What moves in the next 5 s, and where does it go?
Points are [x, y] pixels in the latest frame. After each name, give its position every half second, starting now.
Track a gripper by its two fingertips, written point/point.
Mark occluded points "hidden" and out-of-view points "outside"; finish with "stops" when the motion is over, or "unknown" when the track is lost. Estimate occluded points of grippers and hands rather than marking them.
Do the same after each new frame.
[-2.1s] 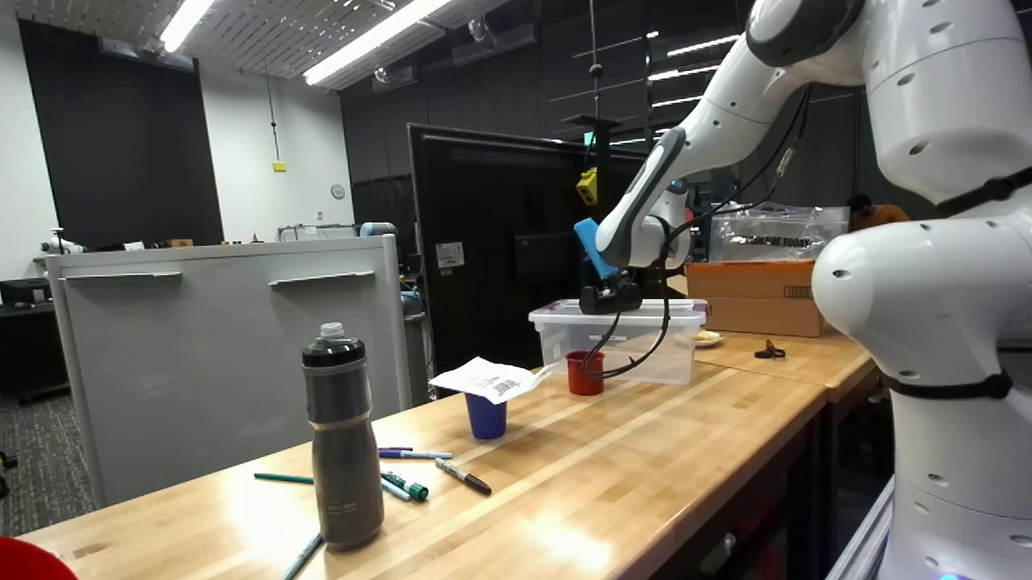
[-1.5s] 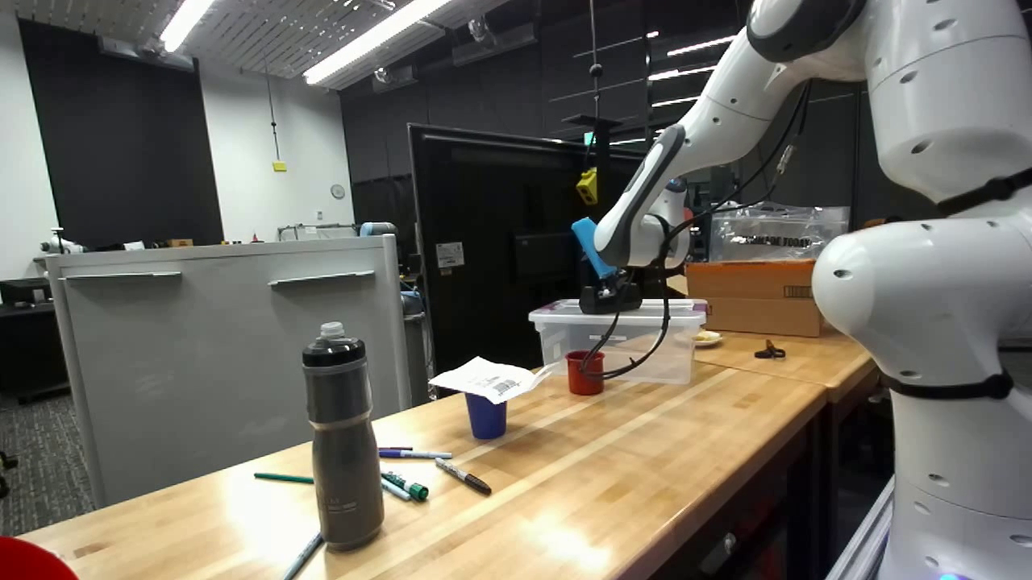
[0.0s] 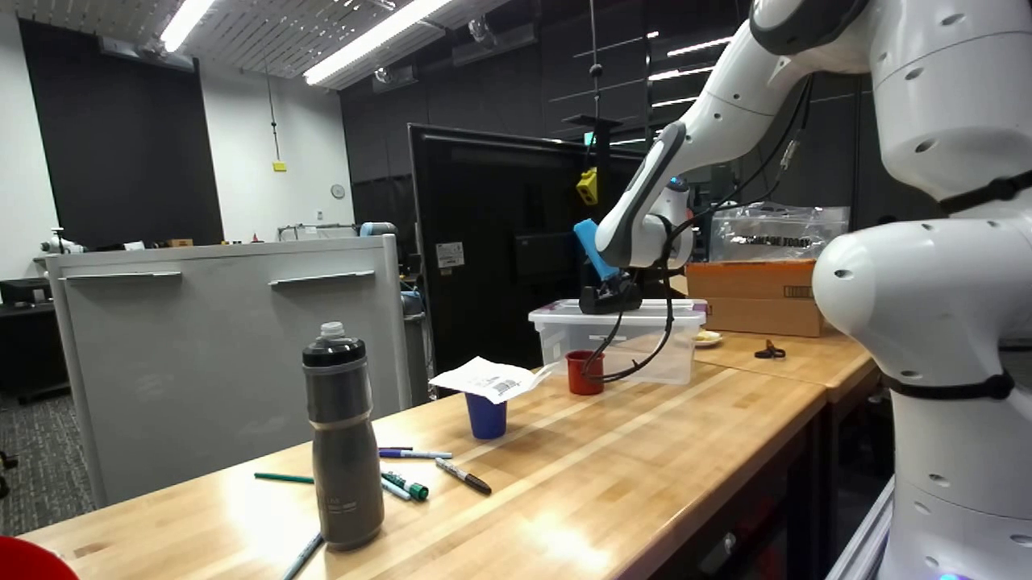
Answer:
gripper: [601, 292]/[586, 264] [604, 292]/[591, 264] [603, 293]/[591, 265] [600, 294]/[587, 266] [596, 295]/[584, 267] [597, 294]/[585, 267] [595, 293]/[588, 275] [593, 290]/[593, 288] stops

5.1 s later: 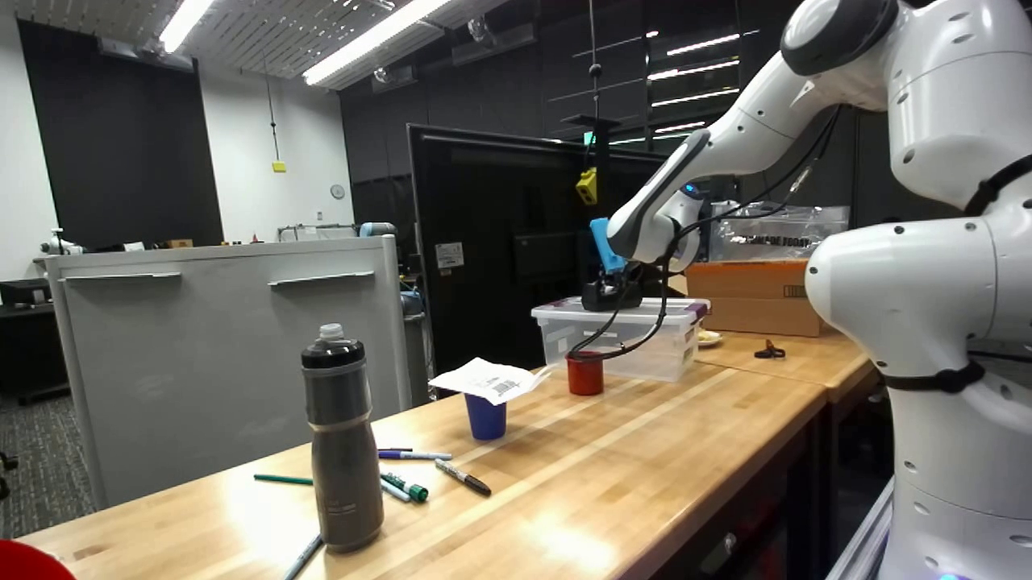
gripper: [598, 284]/[598, 284] [600, 279]/[599, 279] [595, 279]/[595, 279] [597, 277]/[597, 276] [599, 275]/[599, 274] [601, 271]/[601, 271] [604, 268]/[604, 268] [605, 267]/[605, 266] [607, 265]/[607, 265] [605, 259]/[605, 259] [603, 254]/[603, 254]

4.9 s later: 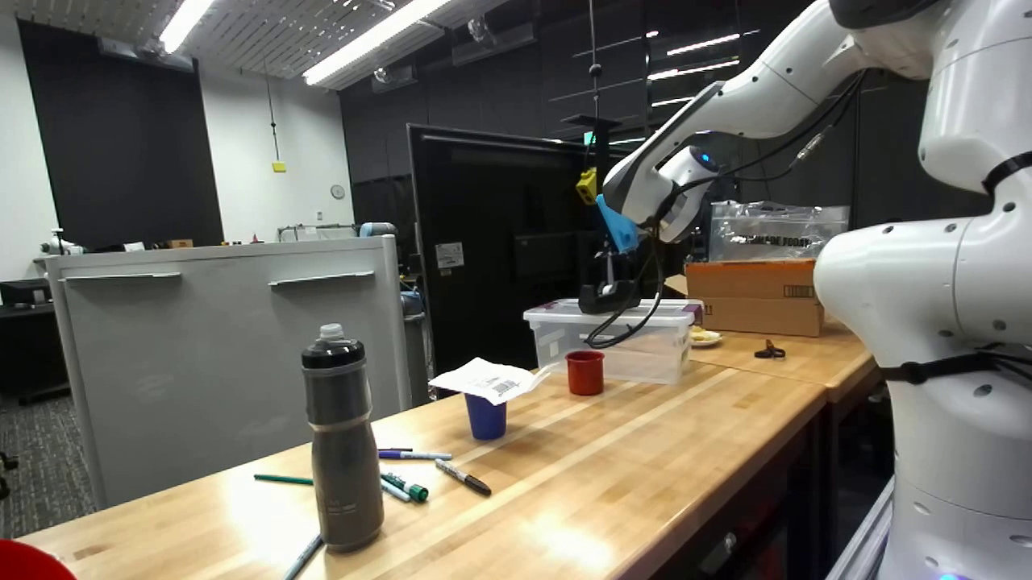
gripper: [603, 254]/[603, 254] [606, 252]/[606, 252] [607, 250]/[607, 249] [605, 247]/[605, 247] [605, 244]/[605, 243] [604, 237]/[604, 237] [599, 234]/[599, 234] [597, 231]/[597, 231] [596, 227]/[596, 226] stops

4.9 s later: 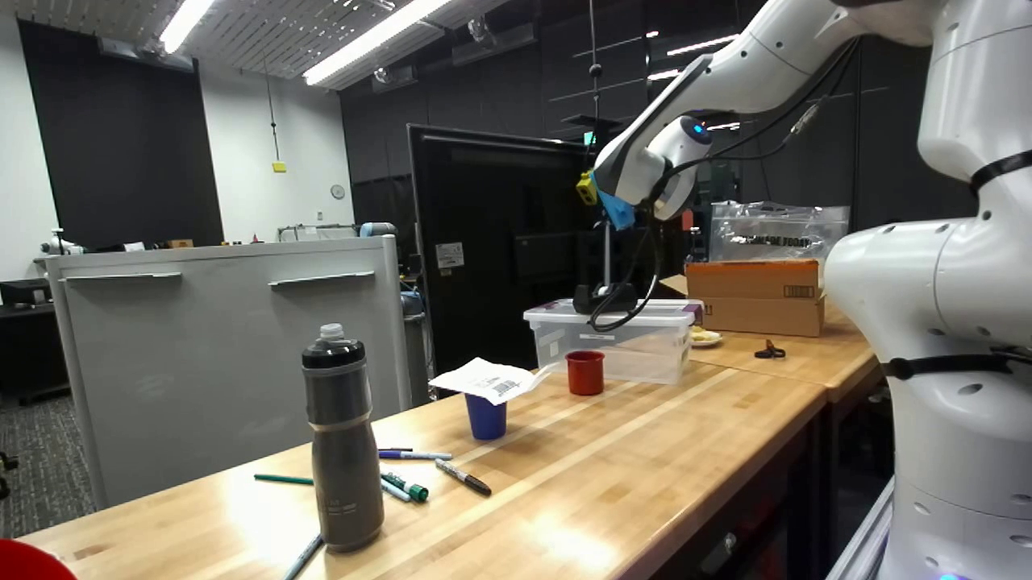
gripper: [602, 222]/[602, 222] [589, 220]/[589, 219] [579, 217]/[579, 217] [576, 216]/[576, 215] [574, 216]/[574, 215] [566, 219]/[566, 219] [554, 227]/[554, 227] [548, 238]/[547, 238] [547, 243]/[547, 243] [545, 248]/[544, 248] [543, 255]/[543, 255]

